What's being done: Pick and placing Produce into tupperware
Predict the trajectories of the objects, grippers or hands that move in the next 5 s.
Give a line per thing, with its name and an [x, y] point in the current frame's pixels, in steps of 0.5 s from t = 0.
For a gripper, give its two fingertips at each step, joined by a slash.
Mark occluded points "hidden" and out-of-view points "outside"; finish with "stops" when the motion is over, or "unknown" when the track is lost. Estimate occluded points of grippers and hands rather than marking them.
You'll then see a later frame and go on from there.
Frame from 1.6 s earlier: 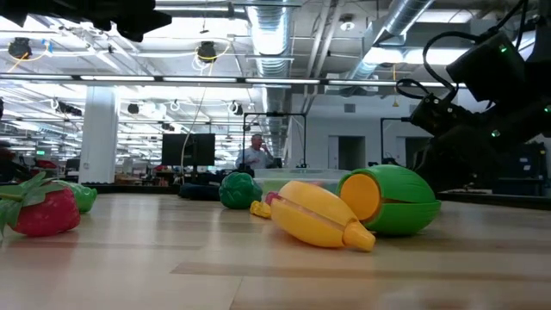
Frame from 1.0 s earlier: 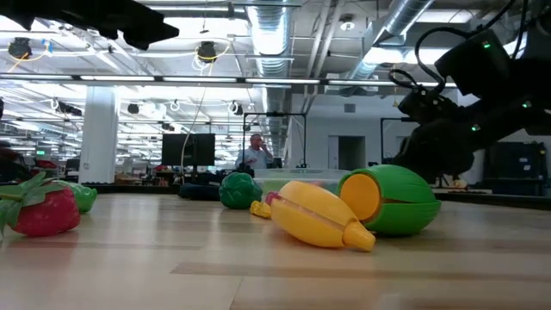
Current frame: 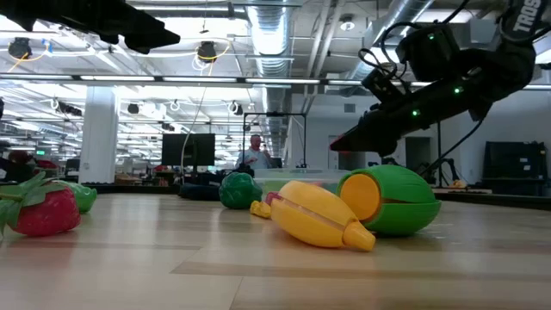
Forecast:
robot's left gripper: [179, 38]/[164, 28] [179, 40]/[164, 29] [179, 40]/[164, 29] [179, 41]/[163, 30] [179, 57]/[163, 47] [183, 74]/[163, 64] [203, 134]/[181, 132] [222, 144]/[208, 137] [216, 178]/[212, 180] [215, 180]/[214, 176] [187, 193]/[169, 189]
robot's right gripper: [331, 148]/[334, 144] [332, 150]/[336, 147] [332, 150]/[336, 147] [332, 151]/[336, 147] [330, 150]/[333, 147] [336, 149]/[335, 147] [351, 154]/[346, 154] [360, 162]/[354, 163] [367, 174]/[360, 173] stops

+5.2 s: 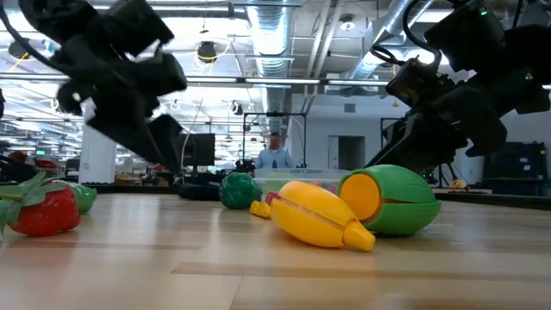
robot's left gripper: [179, 171]/[159, 163] [121, 145]/[104, 124] [68, 153]/[56, 123] [43, 169]/[40, 143] [29, 197]/[30, 171] [46, 187]/[56, 159] [46, 201]/[58, 175] [59, 200]/[71, 176] [63, 200]/[72, 177] [60, 216]/[66, 196] [57, 218]/[63, 198]

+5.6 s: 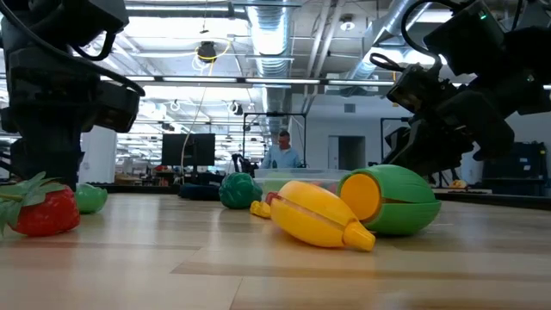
robot's left gripper: [45, 222]/[48, 209] [53, 222]/[35, 212] [74, 219]/[28, 219] [84, 216]/[43, 219] [83, 216]/[49, 218] [85, 215]/[56, 216] [126, 166]/[100, 163] [99, 183]/[71, 185] [89, 193]/[55, 193] [84, 214]/[49, 215] [83, 213]/[53, 214]

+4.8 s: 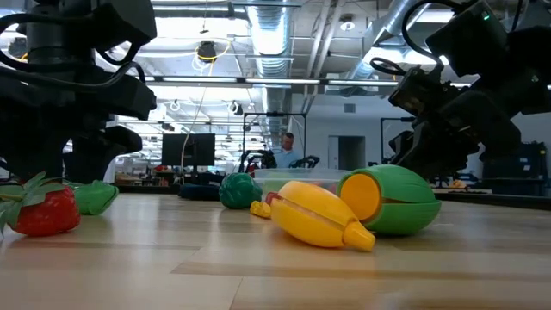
light green toy pea pod: [84, 198] [85, 197] [116, 181] [154, 160] [201, 139] [239, 120] [269, 102] [292, 127] [308, 147] [307, 153] [305, 157]
robot's left gripper: [84, 213]/[48, 214] [82, 213]/[56, 214] [88, 206]/[62, 205] [146, 179]/[130, 180] [211, 150]/[202, 154] [258, 124]/[255, 128] [280, 107]/[279, 109] [301, 131]/[302, 134] [317, 151]/[318, 153] [313, 162]/[313, 164] [312, 163]/[312, 166]

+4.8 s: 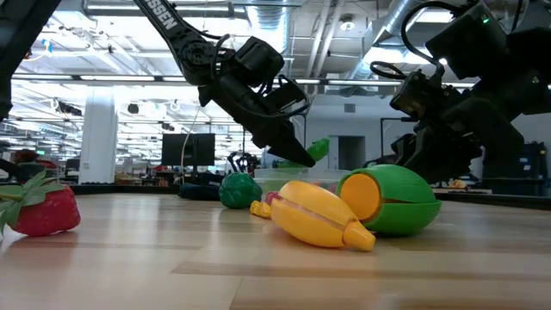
light green toy pea pod: [306, 157] [304, 158] [303, 159] [303, 159] [305, 158] [306, 157] [306, 157] [306, 157] [305, 158] [305, 158] [307, 182]

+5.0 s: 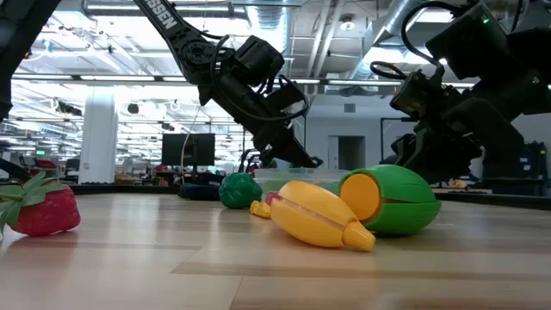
robot's left gripper: [311, 161]/[312, 166] [302, 150]/[301, 154] [260, 151]/[254, 152] [221, 167]/[212, 166] [210, 118]/[201, 114] [177, 96]/[168, 89] [160, 102]/[149, 92] [161, 100]/[149, 90] [161, 100]/[149, 90] [161, 103]/[149, 94] [160, 104]/[149, 96]
robot's right gripper: [386, 194]/[379, 194] [386, 194]/[379, 194] [383, 198]/[376, 199] [382, 197]/[374, 199] [382, 197]/[375, 200] [381, 195]/[374, 199] [380, 187]/[373, 192] [379, 187]/[372, 190] [379, 188]/[371, 193] [360, 218]/[352, 217] [360, 217]/[354, 217]

